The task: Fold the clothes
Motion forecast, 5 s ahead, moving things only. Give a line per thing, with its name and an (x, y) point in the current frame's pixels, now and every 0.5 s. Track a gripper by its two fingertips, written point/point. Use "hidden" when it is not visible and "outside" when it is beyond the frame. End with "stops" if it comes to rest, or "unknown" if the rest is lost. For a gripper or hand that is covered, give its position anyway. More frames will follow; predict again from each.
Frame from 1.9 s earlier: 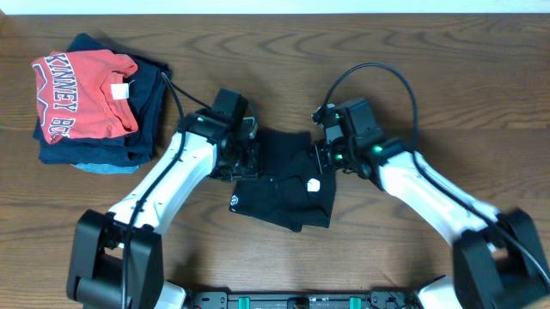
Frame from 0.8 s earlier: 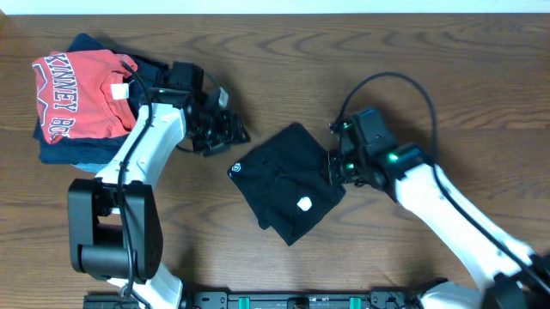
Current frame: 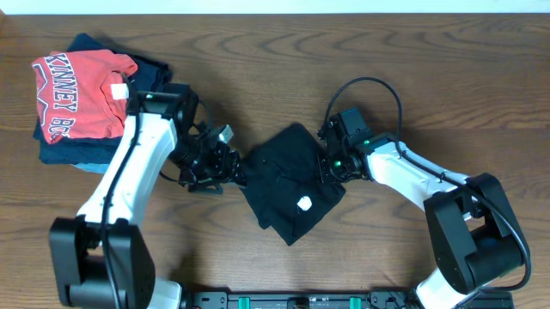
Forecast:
robot's left gripper: (223, 190)/(246, 186) (232, 207)/(261, 190) (260, 208)/(282, 181) (268, 201)/(287, 181) (249, 214)/(270, 191) (244, 214)/(266, 190) (244, 214)/(266, 189) (244, 212)/(266, 188) (254, 197)/(276, 177) (270, 185)/(284, 176) (275, 183)/(276, 182)
robot's right gripper: (316, 175)/(320, 174) (316, 174)/(320, 174) (316, 174)/(320, 174) (316, 175)/(321, 175) (306, 170)/(313, 169) (303, 180)/(314, 180) (316, 167)/(336, 165) (315, 182)/(315, 182) (314, 188)/(314, 188) (313, 187)/(313, 187) (318, 185)/(318, 185)

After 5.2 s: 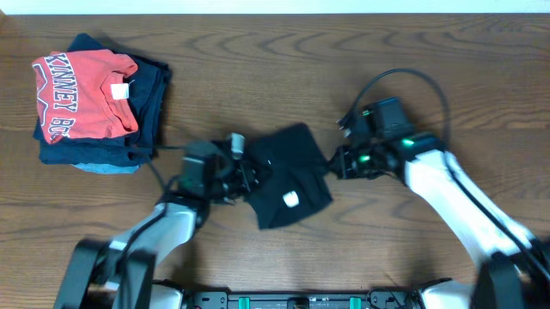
folded black shirt: (284, 175) (189, 105) (97, 85) (93, 92) (89, 99) stops
robot's left gripper: (269, 170)/(270, 169) (168, 93)/(169, 93) (80, 79)/(80, 78) (50, 119)/(56, 96) (40, 137)/(53, 111) (178, 164)/(220, 169) (142, 205)/(194, 210) stops
robot's right gripper: (328, 165)/(329, 165) (338, 152)/(340, 152) (338, 153)/(340, 153) (338, 154)/(340, 154) (338, 156)/(338, 156) (340, 138)/(348, 136) (360, 166)/(408, 140) (358, 186)/(403, 159) (361, 187)/(407, 161) (373, 163)/(424, 140) (373, 188)/(419, 169)

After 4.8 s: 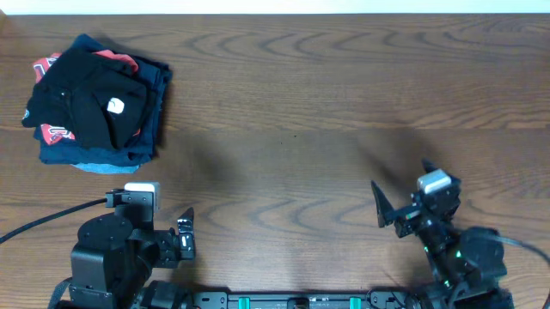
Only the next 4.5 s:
robot's left gripper: (139, 206)/(192, 210) (139, 206)/(192, 210) (139, 206)/(192, 210) (139, 206)/(192, 210) (130, 209)/(184, 210) (113, 182)/(169, 177) (139, 176)/(188, 174) (152, 175)/(197, 173) stops

